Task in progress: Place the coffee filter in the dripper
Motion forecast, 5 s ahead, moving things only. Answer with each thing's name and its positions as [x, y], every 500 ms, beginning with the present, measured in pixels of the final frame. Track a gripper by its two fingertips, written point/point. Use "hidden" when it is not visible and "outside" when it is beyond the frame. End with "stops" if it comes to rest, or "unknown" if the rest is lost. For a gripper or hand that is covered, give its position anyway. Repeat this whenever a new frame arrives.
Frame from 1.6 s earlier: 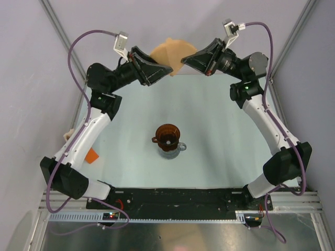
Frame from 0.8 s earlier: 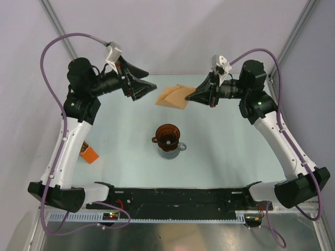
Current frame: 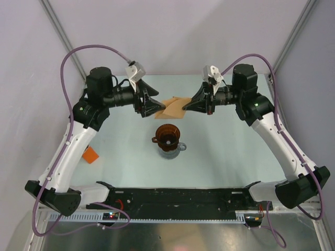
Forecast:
brown paper coffee filter: [174, 108] [172, 108] [170, 99] [167, 82] [166, 79] [166, 80] [173, 87] [178, 95] [178, 99] [176, 103] [175, 100]
robot's left gripper: [159, 94]/[166, 106] [170, 106]/[173, 115] [173, 104]/[173, 104] [170, 86]/[170, 86] [171, 83]/[171, 83] [170, 83]/[172, 83] [152, 79]/[163, 88] [151, 89]/[158, 105] [165, 92]/[171, 111] [172, 99]/[175, 111] [174, 101]/[174, 101]
robot's right gripper: [182, 107]/[182, 107] [178, 114]/[178, 114] [186, 111]/[188, 95] [173, 103]/[182, 83] [167, 92]/[174, 79] [168, 91]/[172, 81] [174, 98]/[176, 91] [177, 106]/[177, 104] [177, 111]/[177, 110] [174, 116]/[174, 115] [179, 117]/[179, 109]

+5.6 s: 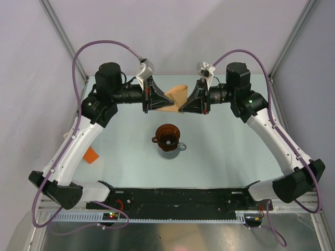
brown paper coffee filter: [174, 99] [174, 100] [175, 100] [175, 101] [176, 99] [176, 97] [177, 89] [182, 68] [186, 55] [183, 56] [181, 57]
robot's left gripper: [174, 102]/[174, 102] [174, 102]/[174, 102] [174, 103]/[174, 103] [174, 103]/[174, 103] [174, 102]/[174, 102] [175, 98]/[175, 98] [175, 98]/[175, 98] [155, 61]/[163, 71] [167, 68]/[171, 71] [173, 66]/[175, 68] [177, 67]/[178, 67]
robot's right gripper: [179, 109]/[179, 109] [179, 109]/[178, 104] [179, 106]/[178, 100] [180, 98]/[180, 95] [181, 97]/[181, 90] [180, 110]/[180, 108] [179, 108]/[179, 106] [181, 88]/[181, 88] [183, 69]/[183, 69] [180, 71]/[180, 71] [179, 73]/[179, 73]

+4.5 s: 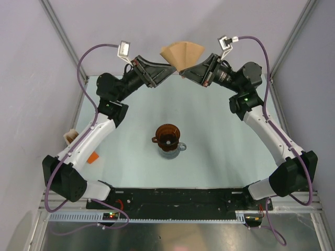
brown paper coffee filter: [183, 56] [181, 58] [181, 60] [183, 63] [184, 70] [177, 96] [172, 108] [171, 109] [166, 102] [162, 102] [164, 117]
robot's left gripper: [173, 66]/[175, 67] [177, 67]/[178, 67] [176, 67]/[176, 67] [170, 64]/[170, 64] [154, 57]/[156, 57] [156, 81]/[161, 92] [166, 95]/[169, 105] [170, 105]/[170, 105] [164, 98]/[164, 98] [160, 97]/[160, 97] [161, 117]/[161, 117]
robot's right gripper: [180, 71]/[180, 71] [179, 73]/[179, 73] [179, 74]/[179, 74] [180, 77]/[180, 77] [183, 85]/[183, 85] [182, 106]/[182, 106] [178, 117]/[178, 117] [179, 121]/[179, 113] [171, 115]/[177, 99] [169, 112]/[175, 95] [189, 123]/[197, 105]

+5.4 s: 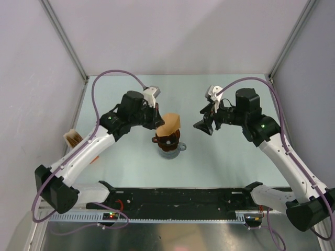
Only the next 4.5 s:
brown paper coffee filter: [168, 125] [168, 132] [167, 134] [167, 135] [167, 135] [167, 135] stops
robot's left gripper: [164, 122]/[164, 122] [151, 115]/[165, 119] [120, 100]/[135, 100] [105, 99]/[122, 97] [98, 103]/[115, 98] [99, 105]/[116, 100] [103, 105]/[120, 101] [109, 104]/[124, 99] [110, 87]/[126, 84] [115, 104]/[131, 105]
robot's right gripper: [194, 125]/[200, 112] [185, 118]/[187, 112] [168, 131]/[168, 130] [168, 139]/[168, 139] [169, 141]/[169, 141] [168, 141]/[168, 141] [167, 138]/[167, 138] [165, 127]/[165, 127] [188, 101]/[190, 99] [213, 117]/[225, 114]

